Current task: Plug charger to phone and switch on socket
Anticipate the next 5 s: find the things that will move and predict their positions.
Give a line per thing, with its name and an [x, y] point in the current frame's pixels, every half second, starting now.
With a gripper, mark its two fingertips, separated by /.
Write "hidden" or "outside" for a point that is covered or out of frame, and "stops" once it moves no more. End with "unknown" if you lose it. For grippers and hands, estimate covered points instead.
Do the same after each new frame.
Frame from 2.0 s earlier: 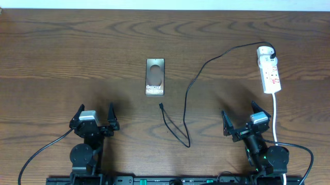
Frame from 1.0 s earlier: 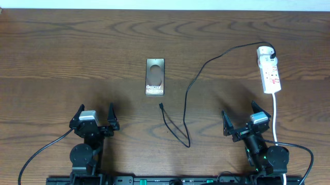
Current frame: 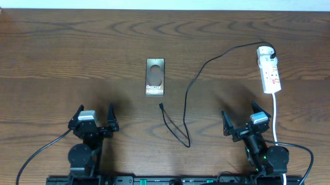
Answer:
robot's left gripper: [83, 106]/[110, 105] [58, 81]/[96, 82] [85, 51]/[114, 47] [109, 69]/[131, 63] [130, 71]/[153, 68] [147, 77]/[169, 77] [147, 76]/[169, 77] [146, 77]/[168, 78] [144, 81]/[165, 82] [139, 81]/[161, 81] [141, 74]/[161, 76]

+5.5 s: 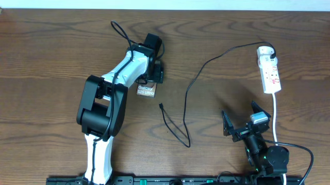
Galaxy smartphone: [149, 78] [148, 81] [148, 81] [148, 81] [148, 81] [148, 81] [148, 82] [147, 85] [153, 80] [164, 80] [170, 82]
robot's left gripper: [140, 81]/[158, 82] [138, 83]/[159, 83] [140, 80]/[159, 82] [142, 80]/[158, 83] [140, 80]/[159, 82] [140, 80]/[159, 82] [141, 81]/[158, 83] [141, 84]/[156, 86] [148, 78]/[165, 79] [159, 80]/[175, 79] [167, 83]/[182, 82]
robot's right gripper: [223, 111]/[249, 102] [223, 111]/[249, 102] [223, 111]/[249, 102] [223, 111]/[249, 102] [223, 111]/[249, 102] [223, 111]/[249, 102] [223, 111]/[249, 102] [222, 112]/[248, 102] [220, 113]/[243, 104] [214, 97]/[232, 92] [185, 94]/[195, 92]

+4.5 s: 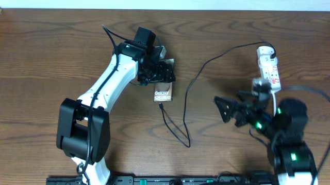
Galaxy smartphone: [164, 80] [170, 82] [175, 85] [176, 85] [177, 86] [178, 83] [181, 75] [187, 62] [187, 61] stops
robot's left gripper: [159, 80]/[175, 79] [167, 83]/[182, 82] [170, 85]/[186, 85] [170, 85]/[186, 85] [173, 86]/[188, 86] [173, 85]/[188, 86] [179, 70]/[192, 71] [190, 57]/[192, 60] [195, 61]/[196, 64] [198, 64]/[199, 67] [197, 63]/[197, 64]
robot's right gripper: [214, 97]/[232, 92] [185, 94]/[195, 92] [170, 93]/[182, 93] [173, 91]/[180, 90] [173, 92]/[179, 92] [178, 92]/[178, 92] [184, 80]/[184, 80] [185, 72]/[185, 72] [185, 73]/[185, 73] [188, 69]/[188, 69] [188, 69]/[188, 69]

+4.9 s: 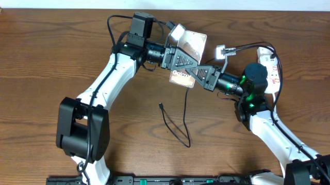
Galaxy smartphone: [188, 59] [188, 59] [187, 59] [187, 58] [171, 67] [152, 78] [133, 88] stops
robot's left gripper: [197, 63]/[198, 64] [197, 63]/[197, 65] [197, 63]/[197, 63] [197, 62]/[197, 62] [173, 69]/[174, 68] [139, 69]/[140, 69] [136, 85]/[136, 85] stops
robot's right gripper: [188, 69]/[188, 69] [188, 70]/[188, 70] [187, 74]/[187, 73] [186, 74]/[188, 73] [187, 87]/[192, 87] [188, 93]/[201, 91] [170, 108]/[183, 101] [164, 123]/[175, 115] [161, 114]/[175, 104] [160, 111]/[172, 102] [161, 117]/[171, 110]

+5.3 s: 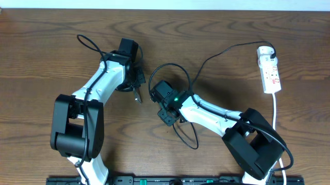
Galaxy smartphone: [133, 87] [133, 87] [133, 87] [131, 87] [128, 86] [125, 86] [125, 86] [125, 86] [125, 86] [127, 80] [129, 71]
robot's left gripper: [136, 84]/[137, 84] [136, 84]/[137, 84] [136, 84]/[137, 84] [136, 84]/[137, 84] [130, 84]/[131, 83] stops
robot's right gripper: [165, 117]/[173, 111] [167, 113]/[174, 106] [163, 104]/[172, 97] [165, 108]/[175, 99] [158, 104]/[168, 94] [163, 116]/[170, 108] [164, 111]/[168, 106] [166, 113]/[170, 108] [163, 111]/[169, 104] [167, 111]/[170, 108] [169, 110]/[169, 110]

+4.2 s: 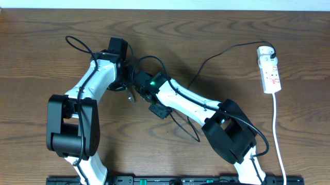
Galaxy smartphone: [125, 85] [128, 76] [130, 67] [132, 52] [133, 42] [144, 41] [148, 45] [145, 53] [143, 57] [143, 56] [144, 53]
black charger cable: [193, 81] [196, 79] [199, 77] [201, 75] [203, 75] [202, 77] [202, 78] [200, 80] [199, 81] [199, 81] [202, 79]
robot's left gripper: [128, 84]/[128, 83] [128, 84]/[128, 83] [132, 81]/[133, 81] [139, 46]/[140, 45] [140, 33]/[140, 33] [155, 37]/[155, 37] [160, 39]/[161, 38] [151, 50]/[152, 49] [150, 54]/[151, 53] [150, 54]/[151, 53] [151, 47]/[152, 47]
robot's right gripper: [165, 111]/[170, 106] [168, 110]/[169, 109] [168, 108]/[168, 108] [175, 81]/[175, 81] [180, 83]/[180, 83] [181, 93]/[181, 93] [185, 93]/[185, 93] [185, 116]/[185, 116] [182, 122]/[184, 120] [184, 122]/[184, 122] [183, 105]/[183, 105]

